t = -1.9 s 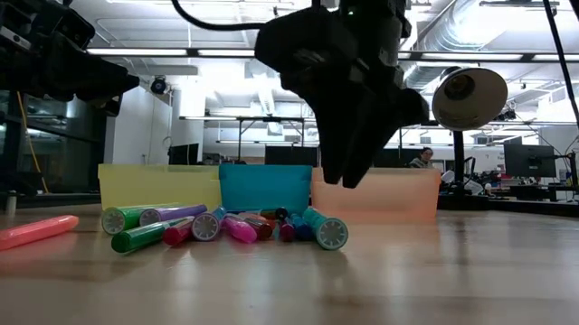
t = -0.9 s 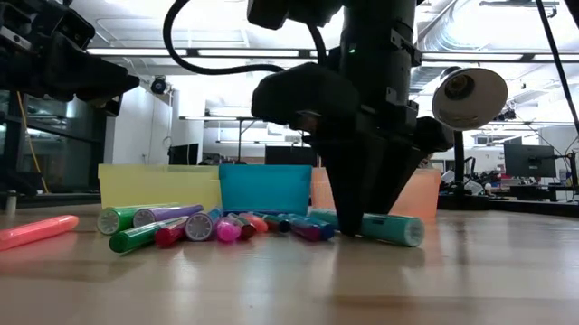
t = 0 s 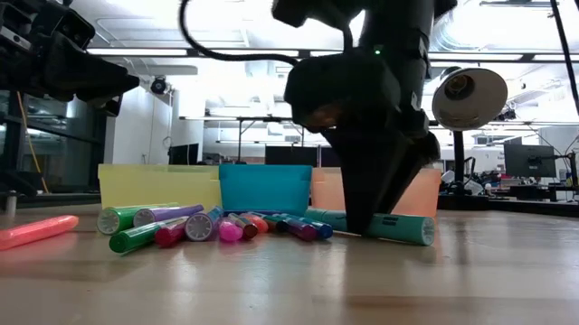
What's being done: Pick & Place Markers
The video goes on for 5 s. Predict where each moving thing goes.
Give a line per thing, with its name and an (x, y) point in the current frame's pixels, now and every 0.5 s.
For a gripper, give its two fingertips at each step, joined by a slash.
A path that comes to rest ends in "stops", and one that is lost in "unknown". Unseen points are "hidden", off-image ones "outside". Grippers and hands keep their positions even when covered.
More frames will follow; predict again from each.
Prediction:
thick teal marker: (372, 225) (372, 225) (373, 225) (370, 225) (381, 209) (388, 183) (374, 142) (374, 149) (374, 156) (374, 172) (374, 200)
grey marker with blue cap: (306, 225) (304, 225) (304, 225) (290, 226) (294, 226) (303, 226) (313, 226) (307, 226) (301, 226) stops
grey marker with magenta cap: (295, 227) (293, 227) (295, 227) (278, 227) stops
robot's right gripper: (354, 255)/(366, 255) (367, 260)/(376, 258) (374, 265)/(381, 260) (377, 267)/(381, 263) (378, 241)/(380, 238) (384, 189)/(384, 187) (379, 145)/(377, 141) (381, 122)/(379, 119) (382, 157)/(380, 154) (377, 170)/(375, 168) (378, 171)/(374, 169)

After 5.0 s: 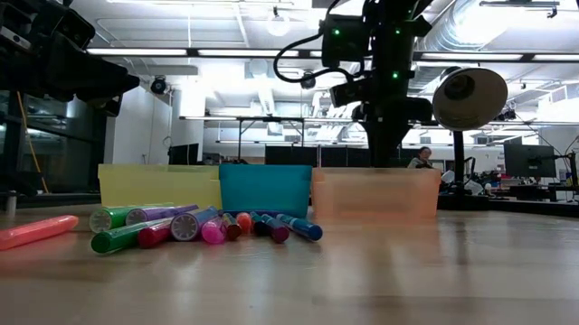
grey marker with blue cap: (299, 226) (301, 226) (301, 226) (300, 226) (300, 226) (302, 226) (311, 226) (329, 225) (343, 225) (344, 225) (332, 190)
robot's right gripper: (378, 171)/(374, 169) (357, 140)/(355, 137) (341, 130)/(355, 139) (289, 173)/(319, 179) (280, 205)/(314, 209) (282, 225)/(316, 227) (300, 237)/(324, 236) (325, 239)/(333, 238) (333, 239)/(337, 238) (333, 239)/(337, 238) (327, 200)/(329, 200)

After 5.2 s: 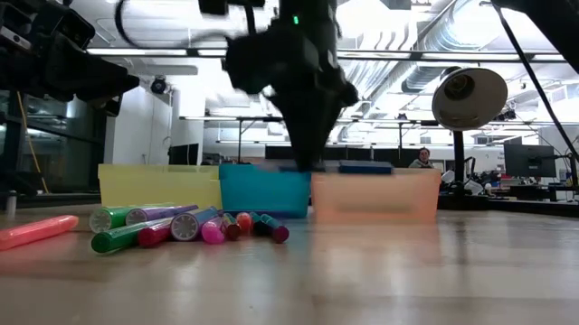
grey marker with blue cap: (324, 167) (271, 122) (225, 121) (196, 132) (183, 146) hidden hidden hidden hidden hidden hidden
robot's right gripper: (308, 168)/(310, 168) (264, 123)/(265, 123) (211, 115)/(212, 114) (182, 124)/(183, 124) (177, 145)/(178, 145) (176, 146)/(182, 145) (209, 138)/(220, 135) (236, 136)/(243, 133) (235, 159)/(242, 152) (230, 176)/(236, 167) (240, 183)/(246, 172)

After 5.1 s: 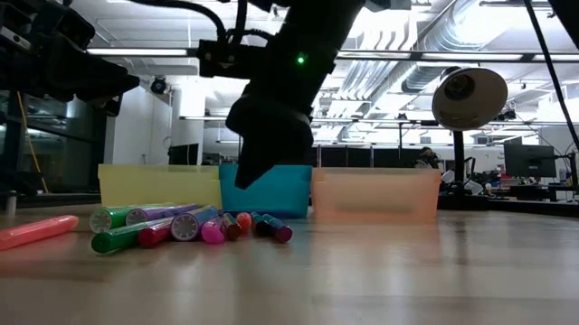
grey marker with magenta cap: (277, 227) (277, 227) (277, 227) (277, 227) (277, 227) (277, 227) (276, 227) (275, 227) (277, 227) (285, 227) (310, 227)
robot's right gripper: (237, 182)/(242, 171) (237, 186)/(242, 177) (241, 192)/(247, 184) (241, 194)/(246, 187) (242, 198)/(247, 193) (246, 204)/(252, 199) (237, 211)/(244, 206) (236, 217)/(243, 214) (247, 221)/(248, 215) (257, 223)/(254, 219) (257, 219)/(257, 218)

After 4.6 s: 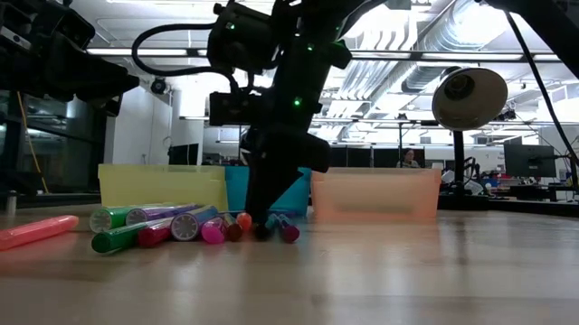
slim dark purple marker: (260, 215) (262, 205) (266, 189) (270, 169) (273, 156) (270, 166) hidden hidden hidden hidden hidden
grey marker with magenta cap: (287, 227) (315, 227) (344, 226) (374, 225) (403, 225) (431, 224) (450, 222) (469, 221) (487, 219) (496, 218) (497, 218)
robot's right gripper: (257, 223)/(256, 220) (257, 215)/(256, 214) (251, 170)/(250, 169) (257, 123)/(257, 123) (264, 162)/(264, 161) (262, 169)/(262, 168) (259, 168)/(260, 166) (295, 144)/(300, 139) (369, 132)/(375, 127) (453, 138)/(462, 134) (491, 183)/(495, 181)

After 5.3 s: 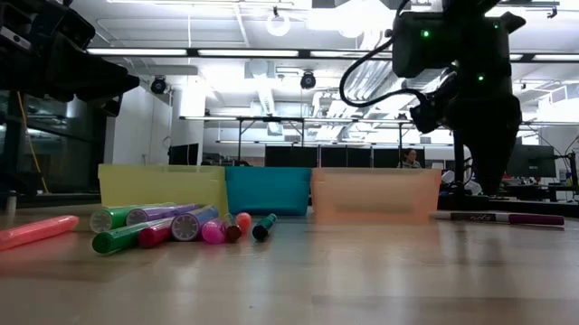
grey marker with magenta cap: (497, 218) (497, 218) (497, 218) (497, 218) (490, 214) (441, 180) (391, 147) (337, 124) (274, 123) (220, 122) (201, 132)
robot's right gripper: (490, 198)/(493, 196) (490, 224)/(490, 218) (489, 230)/(490, 225) (489, 231)/(493, 228) (501, 243)/(503, 241) (498, 227)/(498, 226) (424, 152)/(424, 152) (325, 128)/(325, 128) (268, 134)/(268, 134) (220, 123)/(221, 123) (186, 132)/(187, 131)

